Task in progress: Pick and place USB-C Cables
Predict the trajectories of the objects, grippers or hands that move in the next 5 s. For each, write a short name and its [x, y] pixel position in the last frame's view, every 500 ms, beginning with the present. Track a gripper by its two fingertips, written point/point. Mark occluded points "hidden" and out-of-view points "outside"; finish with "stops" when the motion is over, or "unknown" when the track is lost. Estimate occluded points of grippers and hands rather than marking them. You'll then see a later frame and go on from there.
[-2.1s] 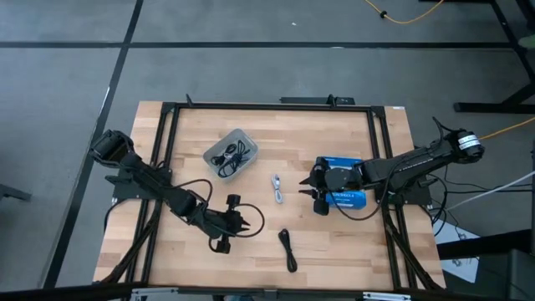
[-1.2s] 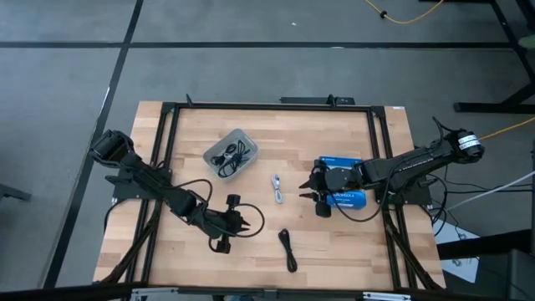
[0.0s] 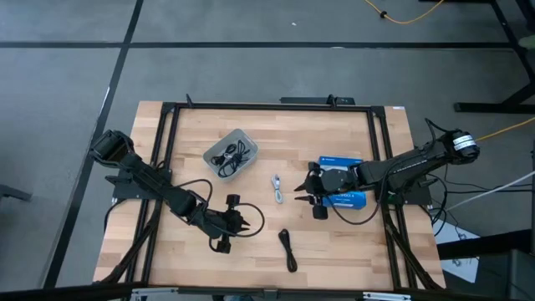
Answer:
white bundled USB-C cable: [277, 188] [277, 188] [277, 188] [277, 188] [277, 188] [277, 188] [277, 187] [276, 185] [266, 182] [248, 161] [238, 151]
robot's left gripper: [250, 226]/[250, 228] [251, 226]/[250, 228] [250, 226]/[250, 228] [250, 226]/[250, 228] [250, 226]/[250, 228] [251, 223]/[251, 226] [253, 220]/[252, 223] [252, 220]/[252, 223] [243, 224]/[242, 226] [233, 221]/[233, 224] [233, 220]/[233, 223]
robot's right gripper: [295, 199]/[295, 192] [293, 203]/[291, 196] [286, 197]/[286, 190] [284, 198]/[283, 191] [275, 186]/[278, 181] [276, 185]/[280, 181] [276, 191]/[280, 187] [280, 191]/[283, 187] [270, 187]/[270, 187] [245, 147]/[245, 147] [239, 146]/[240, 142]

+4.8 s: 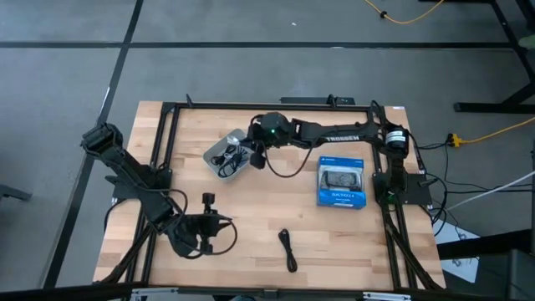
white bundled USB-C cable: [238, 146] [238, 159] [238, 159] [237, 156] [237, 152] stops
robot's left gripper: [233, 220]/[232, 223] [233, 220]/[233, 222] [233, 220]/[233, 222] [233, 220]/[233, 222] [233, 220]/[233, 222] [233, 219]/[233, 221] [252, 219]/[252, 222] [267, 216]/[267, 219] [301, 240]/[300, 241] [288, 251]/[285, 254] [297, 244]/[292, 249]
robot's right gripper: [240, 145]/[240, 143] [242, 152]/[243, 146] [250, 182]/[250, 177] [245, 177]/[245, 172] [247, 169]/[248, 164] [295, 204]/[297, 199] [313, 226]/[314, 221] [312, 213]/[312, 207] [329, 223]/[330, 216] [354, 253]/[354, 246] [368, 271]/[367, 263]

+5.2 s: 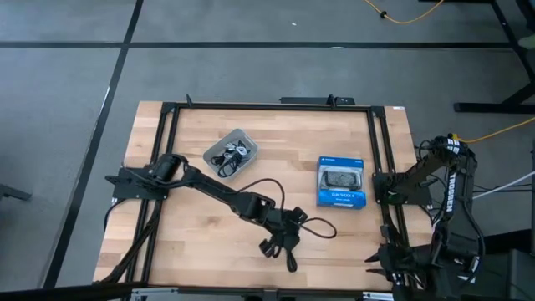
black bundled USB-C cable: [288, 250] [287, 249] [287, 247] [284, 253] [282, 260] [280, 263] [280, 263] hidden hidden [287, 248] [288, 246]
robot's left gripper: [299, 241]/[295, 246] [297, 243]/[292, 246] [299, 227]/[295, 231] [299, 227]/[295, 231] [296, 235]/[292, 239] [292, 241]/[288, 246] [290, 243]/[285, 249] [287, 250]/[281, 255] [292, 242]/[286, 247] [292, 244]/[286, 249] [286, 244]/[283, 247]

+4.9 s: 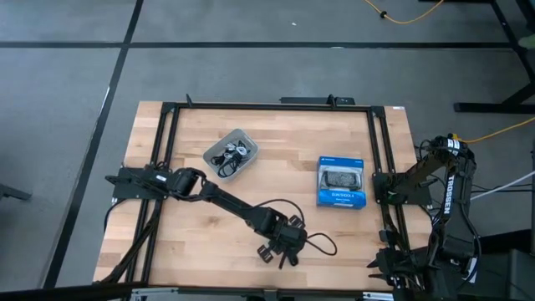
black bundled USB-C cable: [288, 247] [285, 235] [263, 170] [231, 149] stops
robot's left gripper: [289, 243]/[284, 247] [288, 225]/[286, 227] [259, 156]/[260, 158] [229, 145]/[230, 147] [231, 145]/[233, 148] [229, 142]/[231, 146] [227, 142]/[229, 146] [223, 144]/[227, 150] [236, 163]/[239, 169] [232, 185]/[233, 192] [213, 180]/[214, 188]
robot's right gripper: [370, 276]/[369, 268] [370, 276]/[369, 269] [371, 278]/[370, 270] [373, 280]/[371, 273] [373, 280]/[371, 273] [373, 282]/[371, 275] [374, 283]/[372, 275] [374, 283]/[372, 275] [375, 288]/[373, 280] [366, 282]/[364, 274] [347, 250]/[347, 243]

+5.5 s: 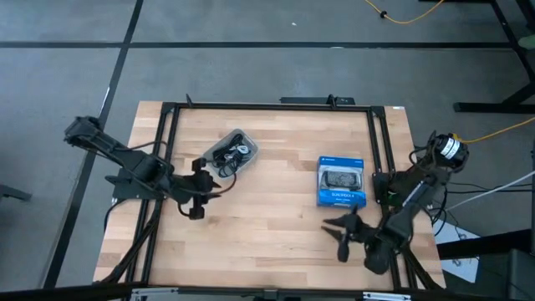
robot's left gripper: [222, 188]/[222, 195] [220, 189]/[219, 197] [217, 180]/[215, 188] [216, 178]/[214, 185] [207, 171]/[206, 178] [211, 171]/[210, 178] [212, 172]/[211, 179] [212, 172]/[211, 179] [214, 173]/[214, 180] [216, 168]/[216, 175] [216, 169]/[216, 176]
robot's right gripper: [322, 225]/[324, 220] [306, 242]/[302, 237] [315, 203]/[310, 199] [336, 187]/[333, 182] [343, 186]/[340, 180] [347, 188]/[344, 183] [344, 189]/[342, 184] stops

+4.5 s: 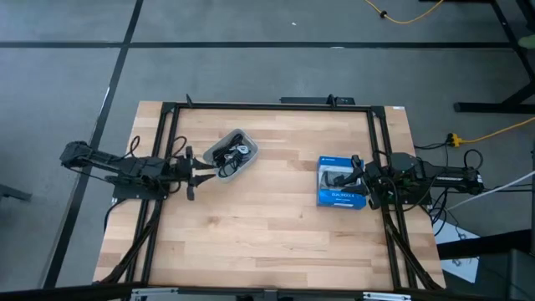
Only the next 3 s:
robot's right gripper: [341, 191]/[339, 186] [341, 191]/[339, 186] [340, 188]/[338, 183] [338, 182]/[337, 177] [335, 176]/[334, 171] stops

